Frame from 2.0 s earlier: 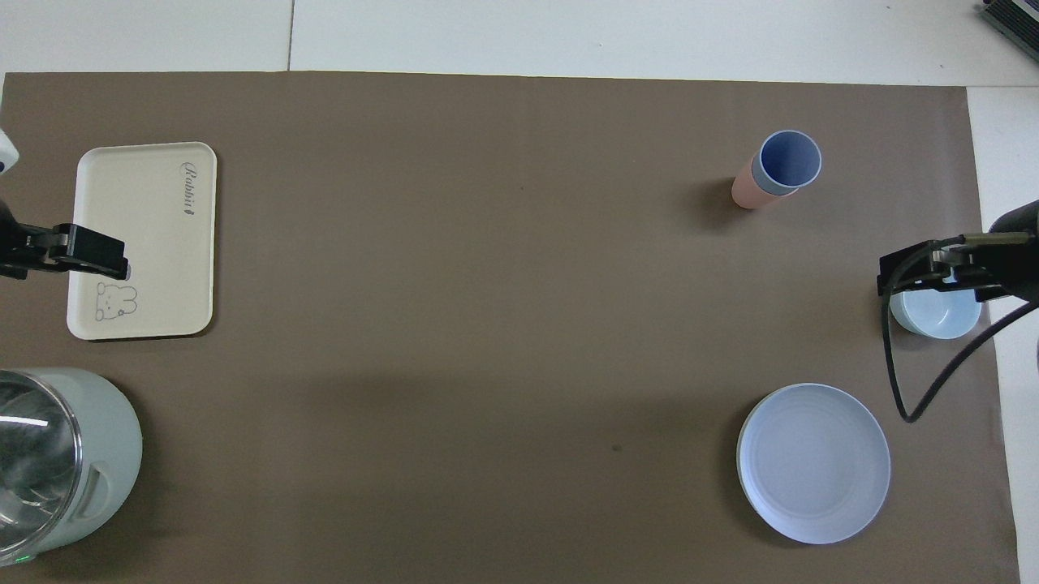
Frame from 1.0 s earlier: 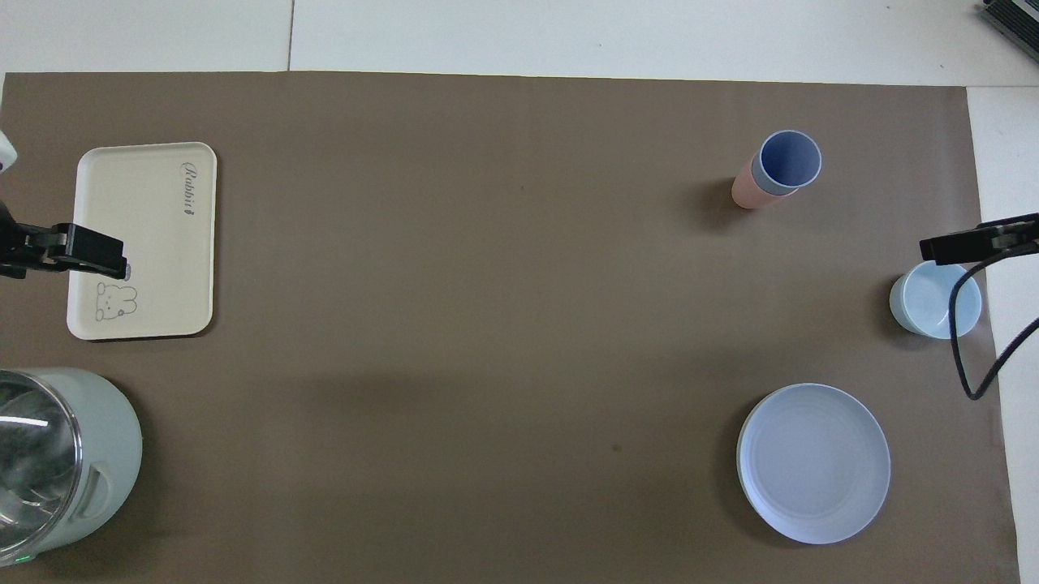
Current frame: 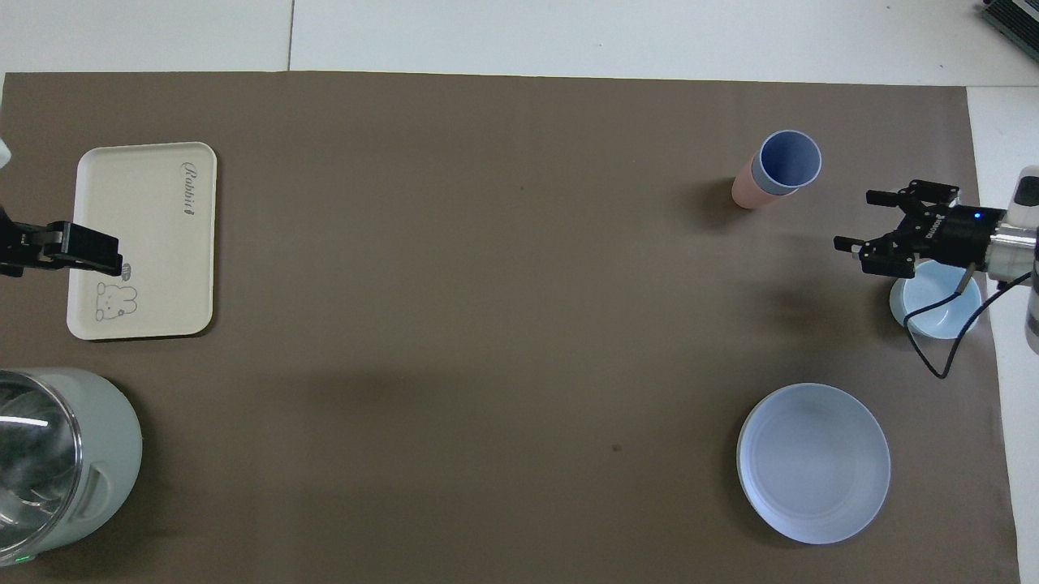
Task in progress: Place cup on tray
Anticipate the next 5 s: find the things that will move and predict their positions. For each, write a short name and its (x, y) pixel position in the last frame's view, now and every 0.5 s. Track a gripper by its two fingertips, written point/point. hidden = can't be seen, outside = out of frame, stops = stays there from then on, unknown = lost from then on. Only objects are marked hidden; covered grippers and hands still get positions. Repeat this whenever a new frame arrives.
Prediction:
blue cup: (778, 169) (778, 169) (778, 169) (777, 169) (775, 169) (777, 164) (782, 152) (754, 132) (676, 140) (621, 164) (581, 190)
pink cup: (768, 177) (768, 177) (768, 177) (767, 177) (765, 176) (766, 174) (773, 163) (748, 143) (679, 153) (633, 178) (600, 202)
robot's left gripper: (111, 265)/(18, 267) (116, 266)/(23, 268) (123, 267)/(31, 268) (126, 268)/(33, 268) (144, 268)/(52, 266) (165, 270)/(75, 268) (182, 256)/(93, 253) (201, 232)/(115, 232) (307, 174)/(252, 198) (462, 134)/(419, 168) (524, 159)/(482, 184)
robot's right gripper: (867, 197)/(837, 239) (811, 191)/(785, 233) (802, 173)/(772, 216) (786, 163)/(754, 204) (785, 155)/(751, 197) (782, 153)/(748, 194) (786, 145)/(755, 179) (771, 115)/(736, 155) (664, 141)/(635, 195) (606, 173)/(578, 231) (599, 178)/(574, 238)

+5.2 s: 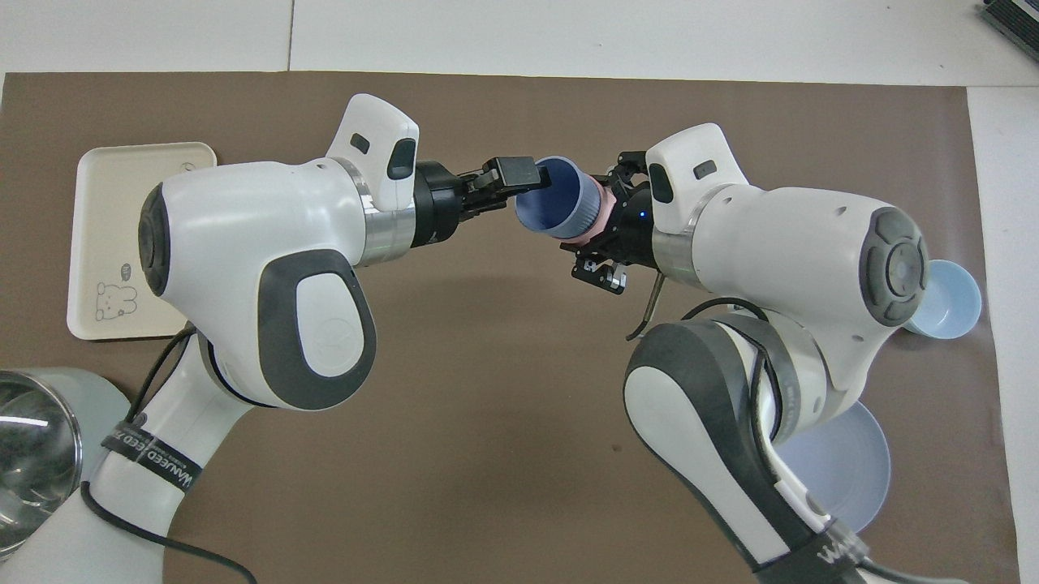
blue cup: (567, 200) (573, 200) (571, 201) (432, 164) (219, 128) (104, 170) (107, 197) (115, 193) stops
pink cup: (588, 211) (593, 211) (591, 213) (631, 185) (707, 146) (782, 151) (782, 190) (770, 210) stops
robot's left gripper: (544, 173)/(502, 195) (550, 206)/(541, 210) (543, 205)/(538, 207) (434, 154)/(429, 156) (174, 130)/(170, 132) (46, 184)/(41, 186) (82, 204)/(77, 205) (79, 186)/(54, 194) (95, 161)/(36, 174) (147, 175)/(71, 175) (121, 224)/(26, 224)
robot's right gripper: (595, 181)/(570, 241) (601, 180)/(575, 239) (599, 182)/(574, 242) (606, 179)/(579, 238) (731, 116)/(689, 164) (798, 122)/(762, 162) (790, 177)/(763, 214) (780, 191)/(752, 227) (790, 187)/(755, 231) (833, 152)/(792, 199) (876, 161)/(832, 209)

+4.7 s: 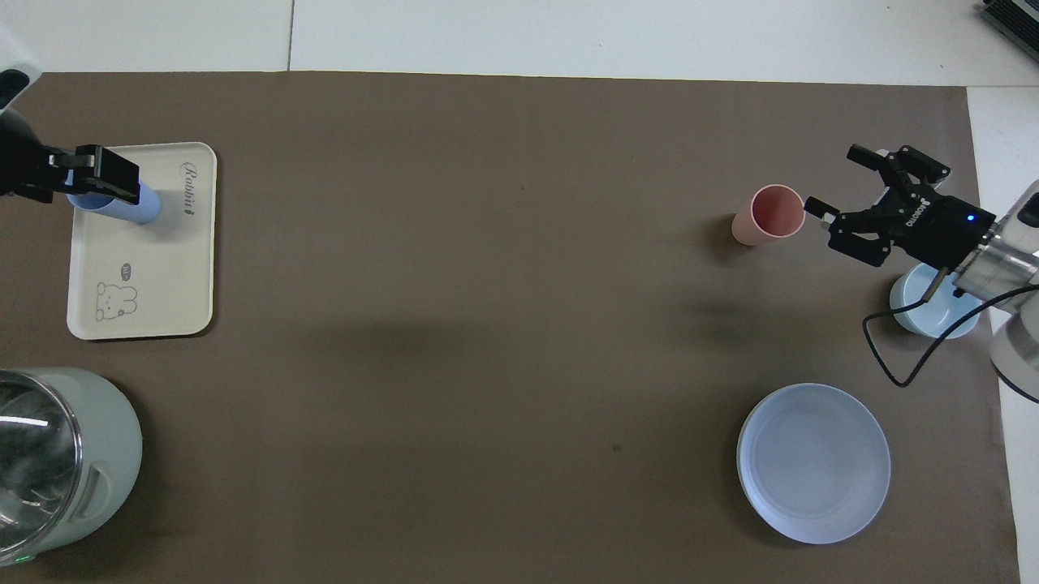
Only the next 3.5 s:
robot's left gripper: (131, 192)/(48, 192) (120, 226)/(24, 227) (131, 225)/(44, 232) (143, 244)/(58, 251) (130, 243)/(43, 249) (129, 245)/(40, 251) (135, 247)/(46, 252) (118, 245)/(25, 250)
robot's right gripper: (846, 151)/(805, 199) (876, 168)/(829, 214) (866, 184)/(802, 219) (926, 226)/(842, 234) (1019, 297)/(925, 289) (1036, 291)/(940, 289) (1017, 285)/(924, 284) (1009, 288)/(918, 287)

